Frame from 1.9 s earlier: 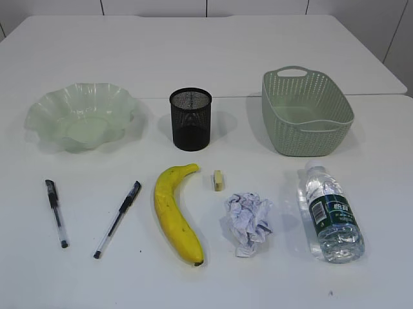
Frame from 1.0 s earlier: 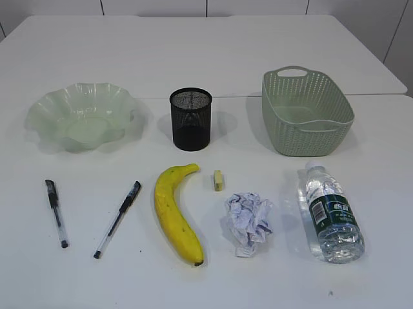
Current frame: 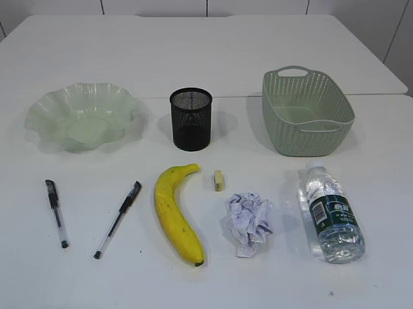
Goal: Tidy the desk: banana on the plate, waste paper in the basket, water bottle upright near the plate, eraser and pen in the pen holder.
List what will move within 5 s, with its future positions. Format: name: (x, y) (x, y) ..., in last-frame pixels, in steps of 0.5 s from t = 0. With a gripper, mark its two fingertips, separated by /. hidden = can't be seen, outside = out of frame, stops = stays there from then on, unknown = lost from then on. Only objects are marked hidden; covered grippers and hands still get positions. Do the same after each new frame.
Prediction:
robot's left gripper: outside outside outside outside (113, 96)/(141, 97) (153, 162)/(179, 160) (149, 188)/(174, 186) (158, 179)/(187, 172) (157, 194)/(185, 188) (159, 194)/(187, 187) (157, 193)/(184, 188)

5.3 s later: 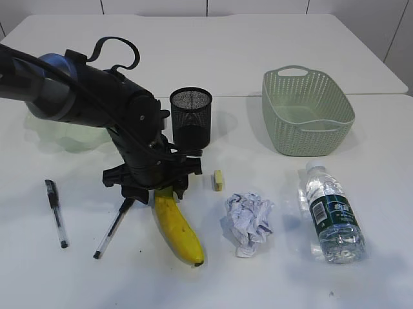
yellow banana: (172, 214) (171, 216) (169, 206) (151, 176) (113, 120) (90, 69) (95, 66) (87, 86) (88, 96) (87, 109) (85, 115)
robot's left gripper: (156, 197)/(182, 192) (161, 199)/(177, 196) (162, 186)/(178, 182) (152, 160)/(169, 156) (85, 116)/(99, 106) (67, 59)/(77, 48) (78, 72)/(86, 61) (68, 94)/(76, 83) (68, 102)/(77, 91) (65, 105)/(75, 93) (64, 106)/(76, 92)

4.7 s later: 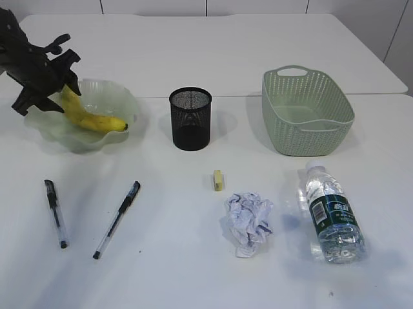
robot's left gripper: (64, 106)/(76, 92) (63, 108)/(76, 94) (47, 96)/(64, 85) (19, 100)/(42, 96) (17, 70)/(40, 70) outside/(17, 130) outside outside outside stops
robot's right gripper: outside outside outside outside outside outside outside (371, 175)/(402, 175) (284, 197)/(312, 193) (256, 194)/(282, 191) (238, 213)/(263, 211)

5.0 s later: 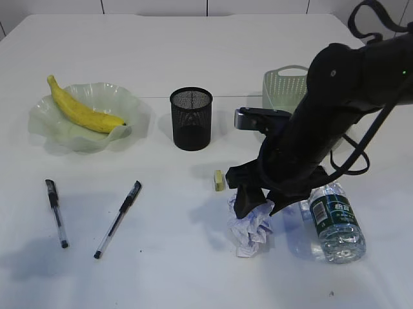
crumpled white paper: (248, 221) (249, 225) (245, 230) (251, 182) (276, 111) (334, 67) (318, 66) (300, 92) (299, 117) stops
robot's right gripper: (238, 213)/(263, 211) (229, 230)/(252, 228) (238, 233)/(245, 232) (243, 182)/(250, 181) (272, 109)/(279, 107) (331, 67)/(338, 67) (314, 66)/(321, 66) (292, 92)/(304, 92) (286, 97)/(310, 98) (300, 62)/(326, 64) (322, 50)/(352, 50)

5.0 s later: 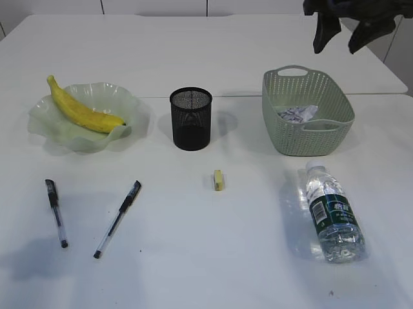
water bottle with green label: (333, 215) (333, 215) (333, 215) (333, 215) (333, 215) (333, 215) (333, 215) (334, 215) (335, 214) (342, 203) (361, 192)
robot's right gripper: (322, 50)/(352, 50) (334, 38)/(366, 39) (350, 120)/(382, 119) (340, 170)/(372, 170) (325, 186)/(361, 185) (314, 178)/(349, 177) (308, 185)/(342, 184) (307, 196)/(341, 195) (309, 197)/(336, 197) (315, 204)/(340, 204) (330, 163)/(357, 162)

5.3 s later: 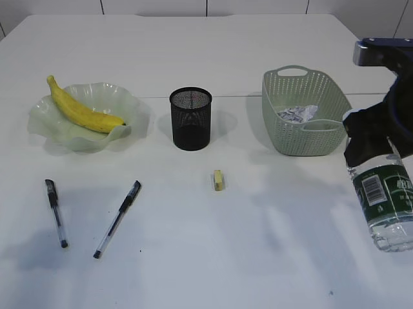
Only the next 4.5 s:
water bottle with green label: (382, 184) (358, 198) (302, 152) (246, 107) (223, 86) (220, 80) (221, 79) stops
robot's left gripper: outside outside outside outside outside outside outside (8, 105)/(29, 108) (106, 129)/(117, 140) (124, 113)/(137, 128)
robot's right gripper: (353, 162)/(381, 159) (322, 168)/(345, 164) (257, 86)/(272, 83) (235, 63)/(246, 45) (202, 52)/(216, 31) (202, 52)/(216, 31) stops

